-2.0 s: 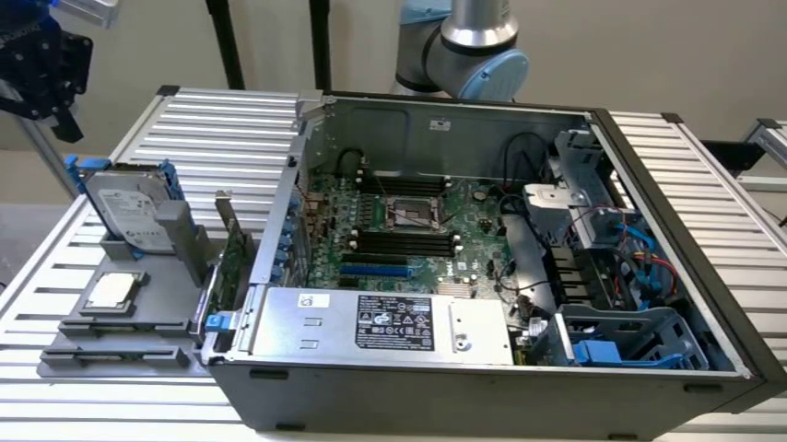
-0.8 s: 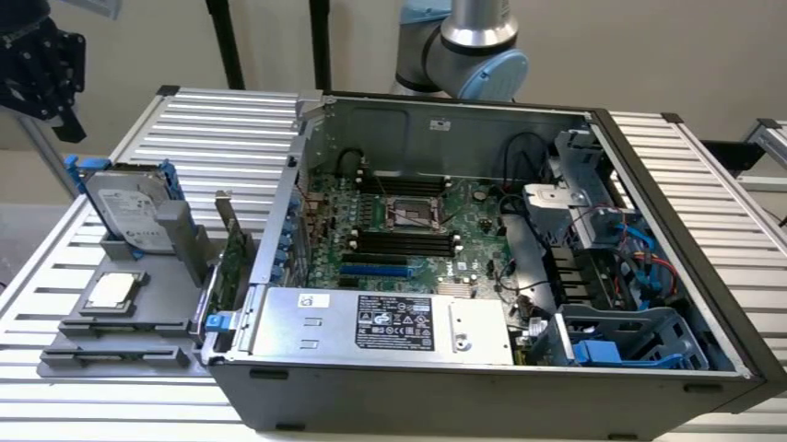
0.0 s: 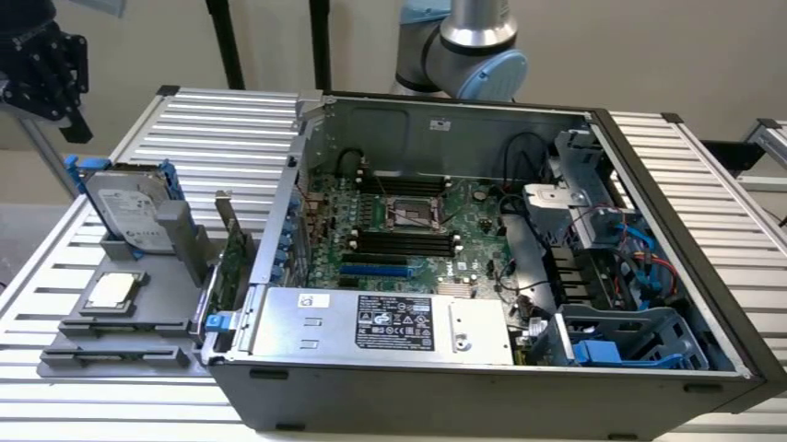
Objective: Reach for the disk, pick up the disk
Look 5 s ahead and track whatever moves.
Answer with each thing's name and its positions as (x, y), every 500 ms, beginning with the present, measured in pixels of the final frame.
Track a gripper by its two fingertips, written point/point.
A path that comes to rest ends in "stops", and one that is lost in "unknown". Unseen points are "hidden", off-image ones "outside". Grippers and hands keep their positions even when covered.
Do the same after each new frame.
black robot gripper: (79, 144)/(85, 138) (79, 145)/(88, 137) (76, 149)/(90, 135) (75, 157)/(95, 136) (77, 165)/(100, 139) (81, 173)/(103, 146) (85, 178)/(106, 152) (88, 184)/(109, 158) (92, 190)/(113, 165) (94, 195)/(115, 169) (95, 196)/(116, 171)

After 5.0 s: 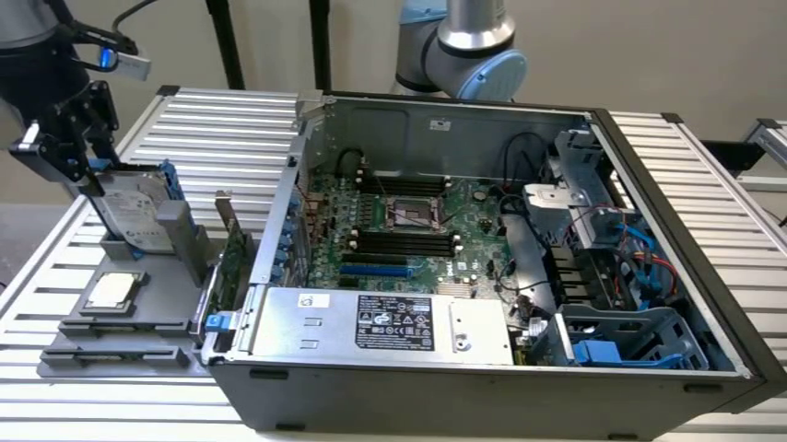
black robot gripper: (95, 196)/(116, 171) (95, 198)/(116, 172) (97, 199)/(116, 175) (100, 198)/(115, 179) (101, 197)/(114, 180) (102, 197)/(113, 180) stops

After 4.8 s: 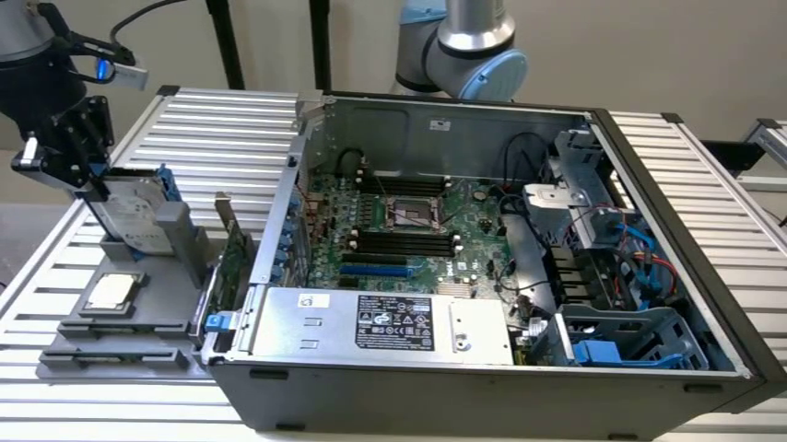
hard disk in blue caddy: (136, 210) (136, 210) (136, 210) (136, 210) (135, 207) (130, 196) (123, 183) (116, 169) (109, 153) (114, 135) (127, 117)
black robot gripper: (98, 201)/(109, 185) (98, 201)/(109, 185) (99, 201)/(110, 185) (100, 201)/(111, 185) (97, 197)/(108, 181) (89, 185)/(100, 169) (80, 170)/(92, 154) (71, 154)/(84, 138) (64, 136)/(77, 121) (68, 116)/(81, 102) (79, 94)/(92, 81)

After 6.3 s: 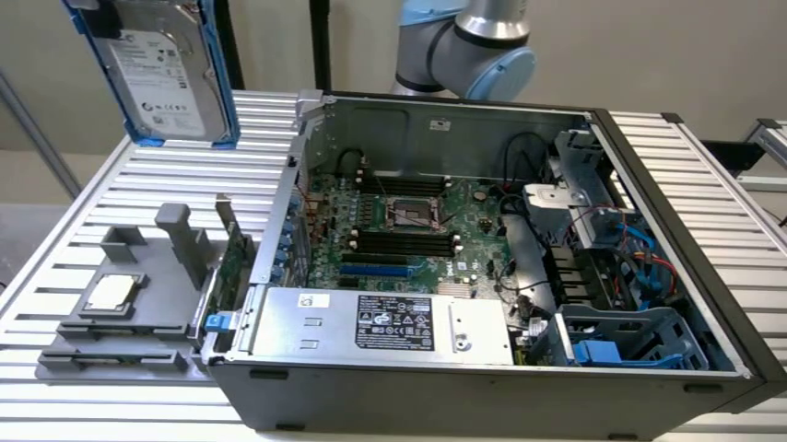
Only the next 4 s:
hard disk in blue caddy: (159, 69) (181, 56) (205, 51) (230, 49) (255, 50) (279, 51) (305, 54) (330, 56) (355, 58)
black robot gripper: (108, 38)/(119, 27) (129, 22)/(139, 12) (154, 15)/(164, 5) (182, 14)/(191, 4) (210, 15)/(218, 5) (237, 17)/(244, 8) (264, 21)/(270, 11) (291, 24)/(296, 14) (318, 28)/(322, 18)

